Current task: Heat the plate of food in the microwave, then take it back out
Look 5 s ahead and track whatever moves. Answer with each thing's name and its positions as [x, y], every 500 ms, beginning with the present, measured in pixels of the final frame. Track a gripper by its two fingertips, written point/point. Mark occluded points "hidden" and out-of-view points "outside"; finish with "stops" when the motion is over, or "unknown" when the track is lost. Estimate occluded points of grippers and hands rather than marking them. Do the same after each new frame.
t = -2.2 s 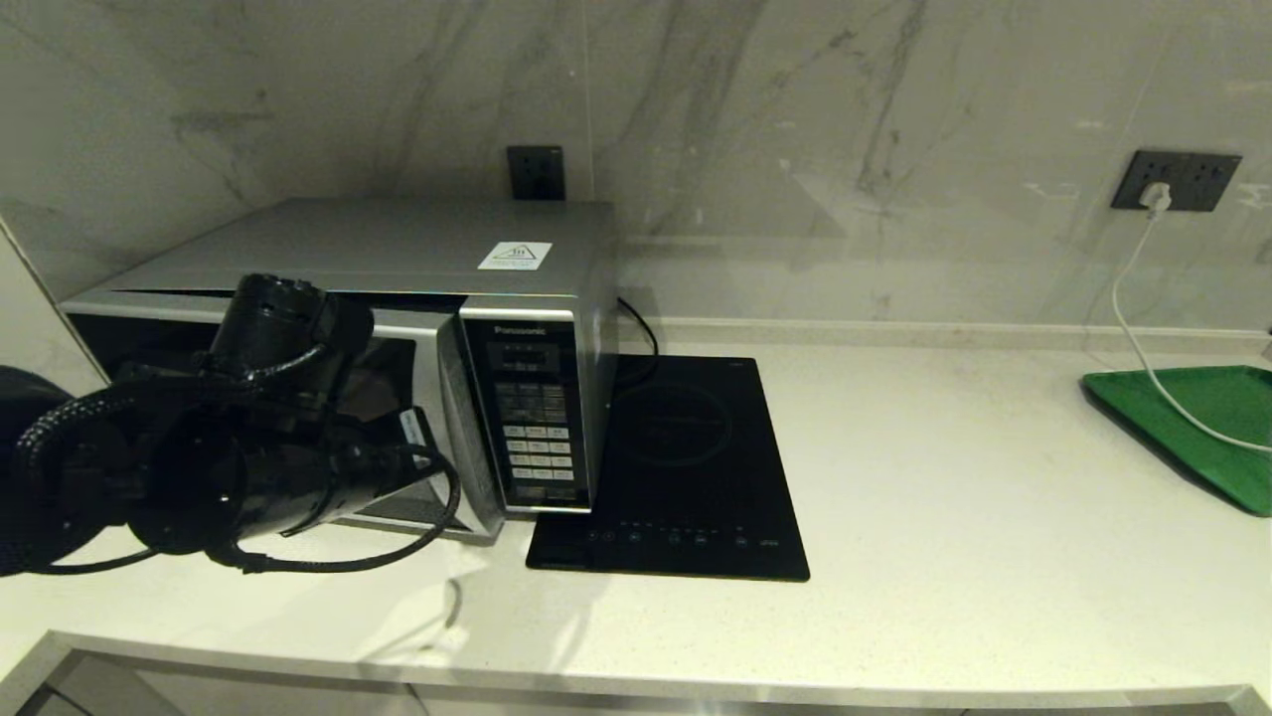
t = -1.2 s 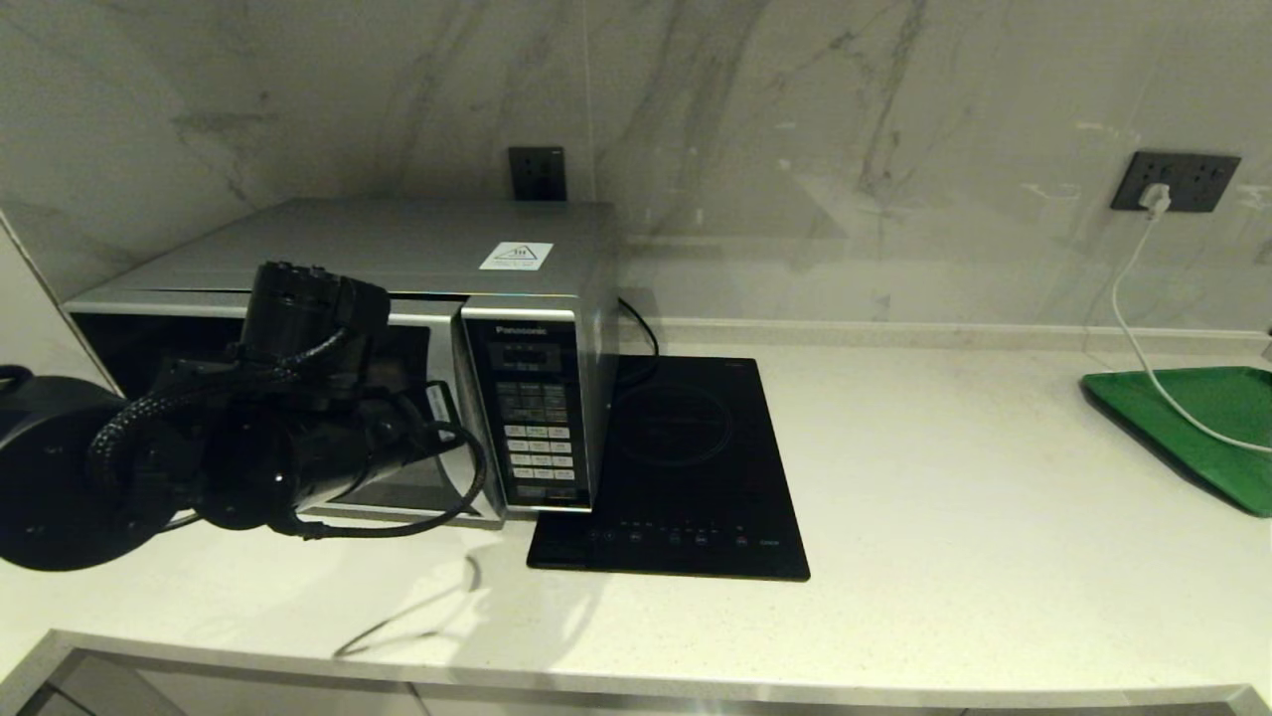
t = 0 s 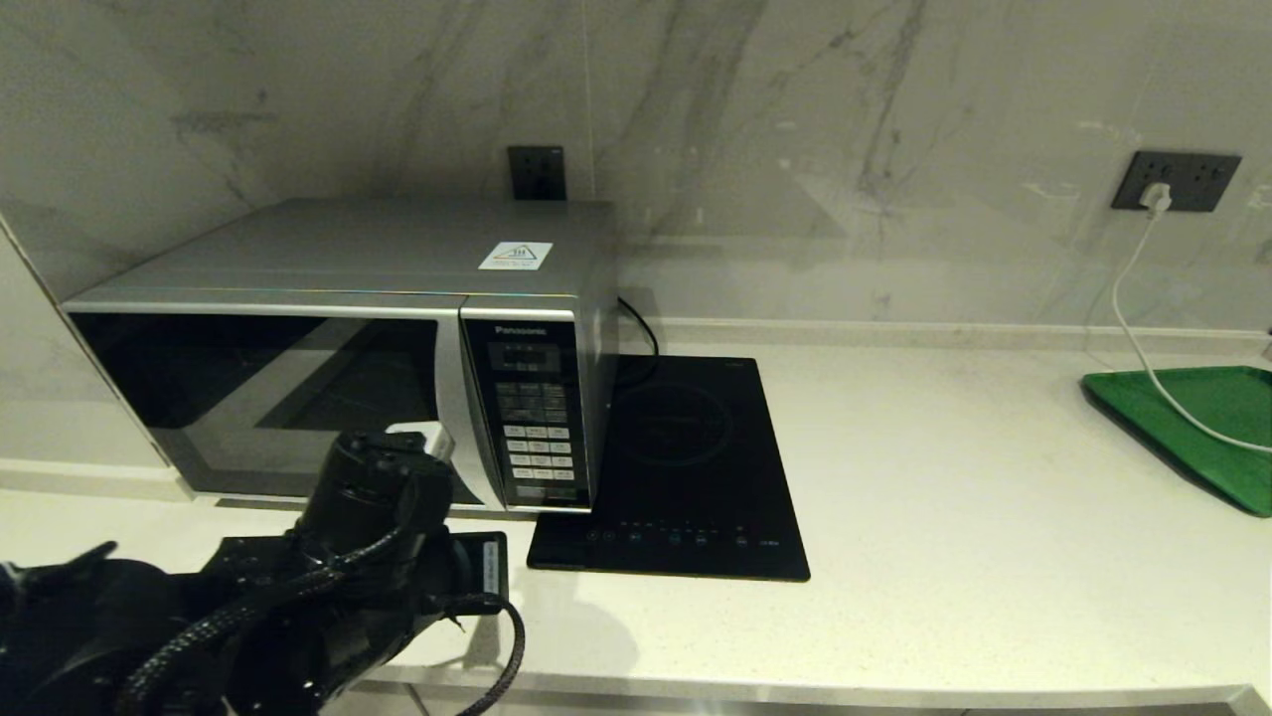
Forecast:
robot's left gripper: [481, 530]/[483, 530] [555, 522]/[557, 522] [562, 516]/[565, 516] [561, 496]/[563, 496] [565, 485]/[567, 485] [567, 486]/[569, 486] [555, 524]/[557, 524] [463, 525]/[466, 525] [134, 508]/[138, 507] outside outside

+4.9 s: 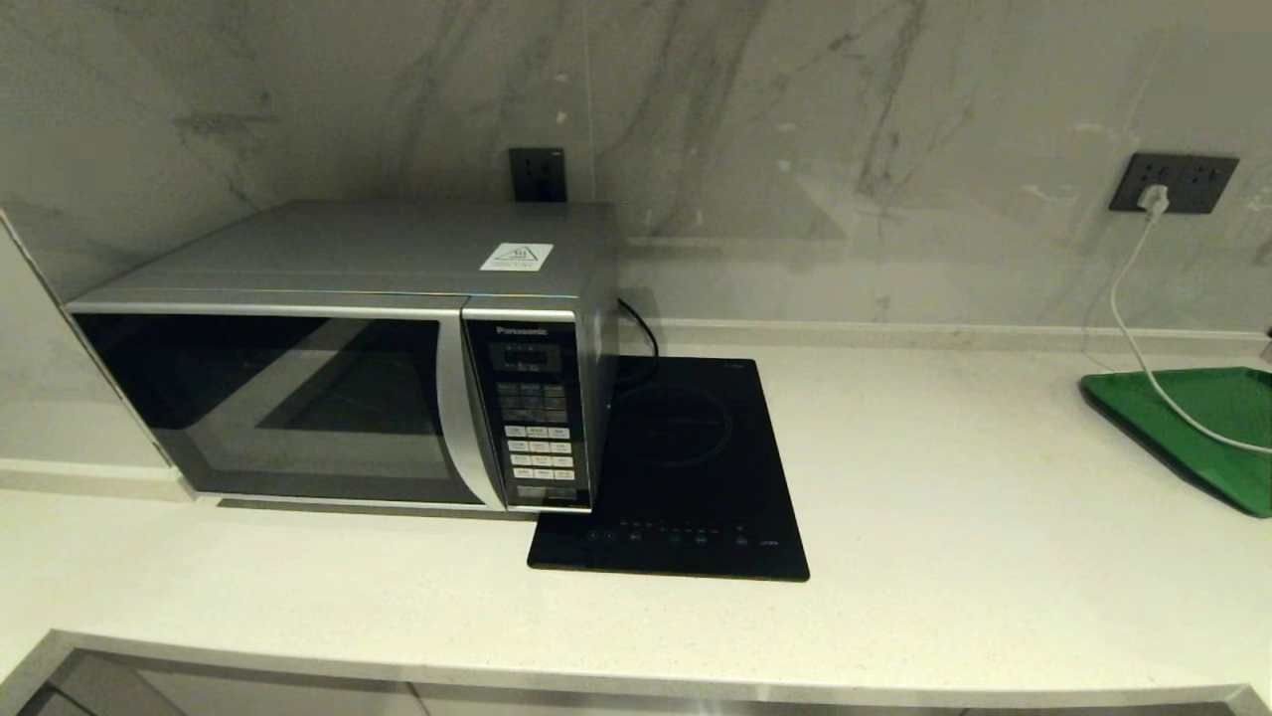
robot's left gripper: outside outside outside outside outside [98, 396]/[100, 395] [318, 340]/[318, 339] [296, 402]/[294, 400] [349, 437]/[345, 439] [410, 433]/[408, 460] [441, 432]/[439, 464]

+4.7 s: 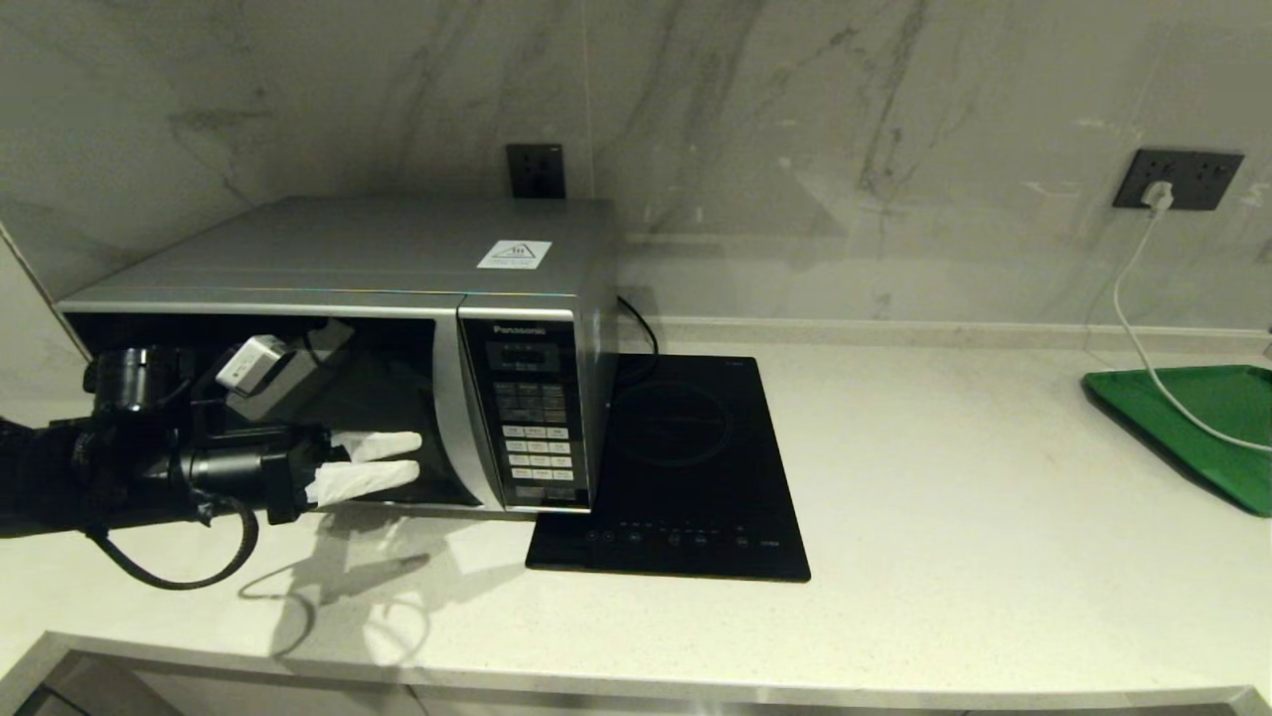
microwave door: [298, 404] [298, 404] [298, 404] [298, 404] [298, 404] [298, 404] [291, 416] [287, 422] stops
robot's left gripper: [421, 436]/[418, 464] [448, 431]/[445, 464] [465, 436]/[462, 478] [472, 440]/[469, 483] [475, 441]/[465, 484] [473, 446]/[463, 490] [462, 483]/[447, 533] [447, 487]/[432, 540] [332, 485]/[327, 535] [193, 452]/[232, 481] [252, 267]/[343, 261]

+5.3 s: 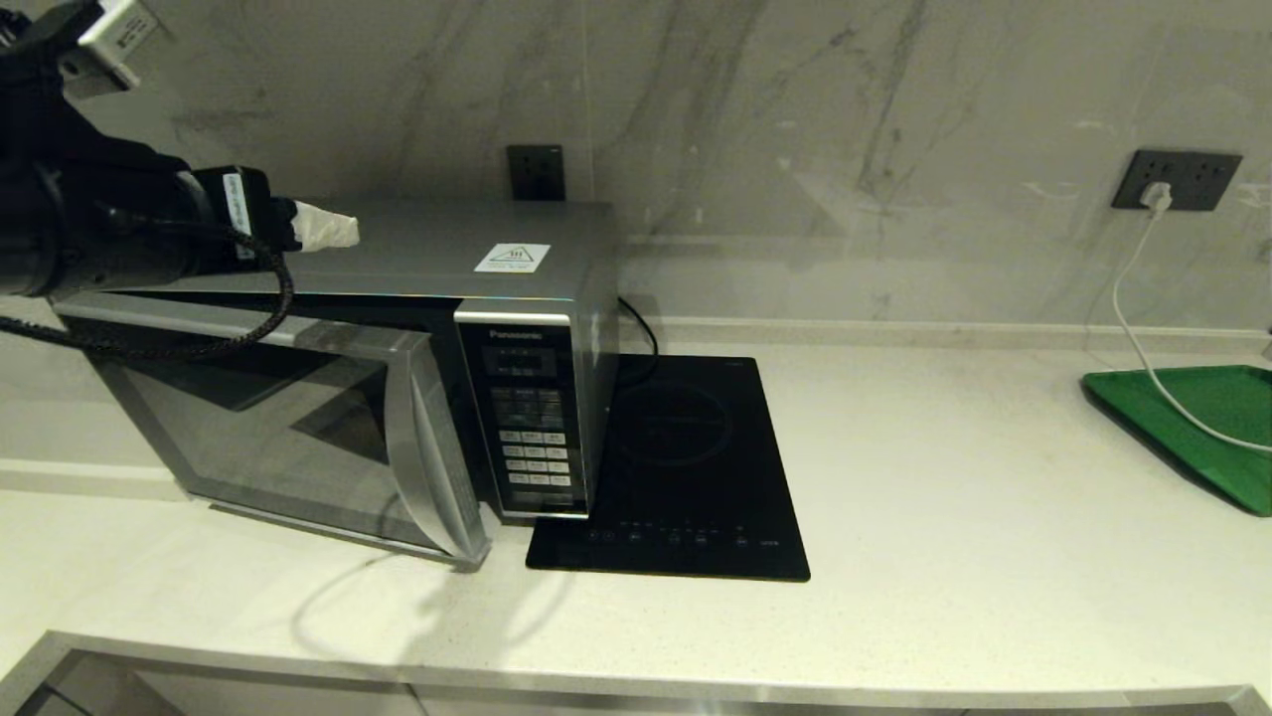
microwave door: [284, 426] [284, 426] [284, 426] [283, 427] [267, 449] [212, 500] [101, 533] [91, 513] [87, 498] [85, 488] [83, 483]
robot's left gripper: [270, 222]/[361, 214] [344, 236]/[347, 236] [372, 270]/[374, 270] [388, 302]/[391, 302] [356, 319]/[359, 319] [250, 354]/[254, 354] [122, 371]/[127, 371] [240, 408]/[243, 407] [118, 421]/[122, 419] [111, 404]/[114, 403] [293, 476]/[318, 451]

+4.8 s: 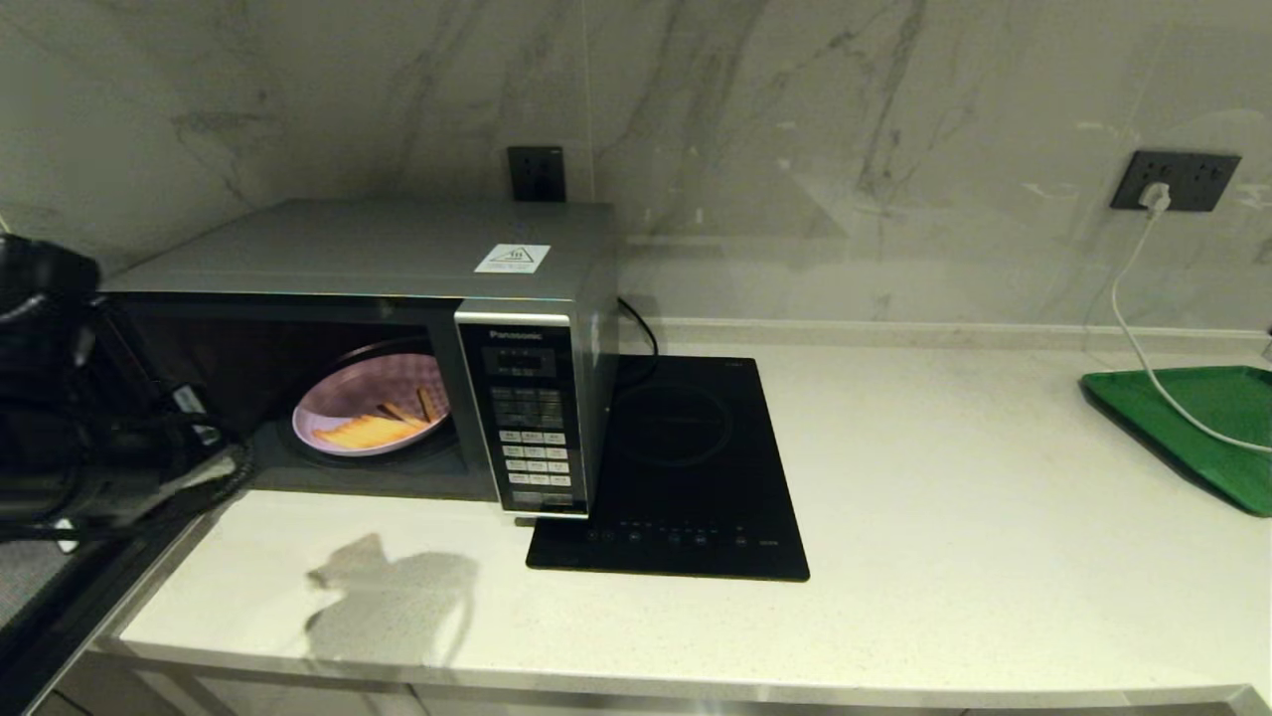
purple plate of fries: [376, 406] [376, 406] [376, 406] [376, 406] [375, 407] [377, 414] [393, 424] [386, 424] [370, 425] [344, 451] [352, 531]
robot's left gripper: [225, 450]/[228, 448] [322, 482]/[358, 424] [305, 491]/[342, 413] [317, 503]/[358, 420] [324, 515]/[367, 431] [340, 499]/[367, 448] [361, 476]/[363, 473] [361, 469]/[363, 466] [321, 472]/[322, 468] [284, 478]/[286, 474] [264, 582]/[267, 578]

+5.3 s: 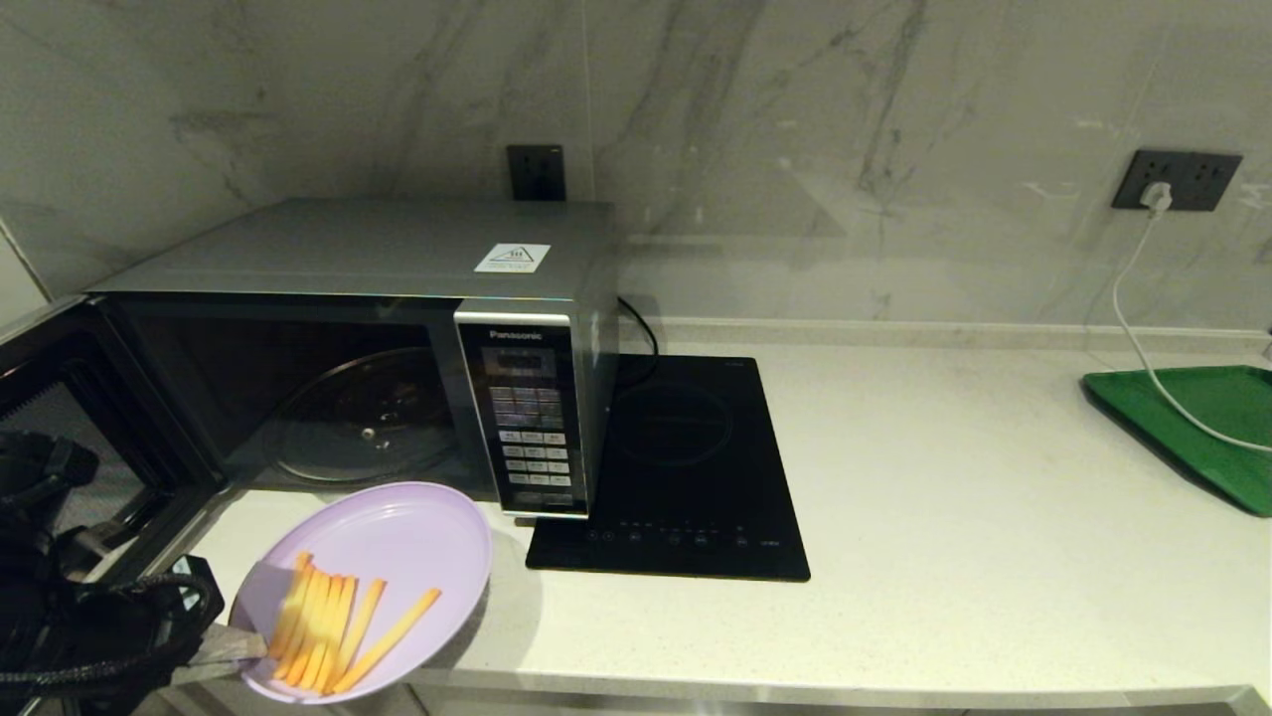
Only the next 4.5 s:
purple plate of fries: [362, 593] [448, 654] [544, 647] [625, 646] [670, 625] [693, 598] [706, 588] stops
robot's left gripper: [258, 640]/[262, 636] [329, 699]/[334, 696] [441, 663]/[445, 660] [519, 656]/[523, 654] [573, 632]/[577, 630] [605, 603]/[609, 600] [617, 596]/[620, 594] [596, 609]/[641, 584] [572, 595]/[646, 549] [487, 581]/[534, 550]

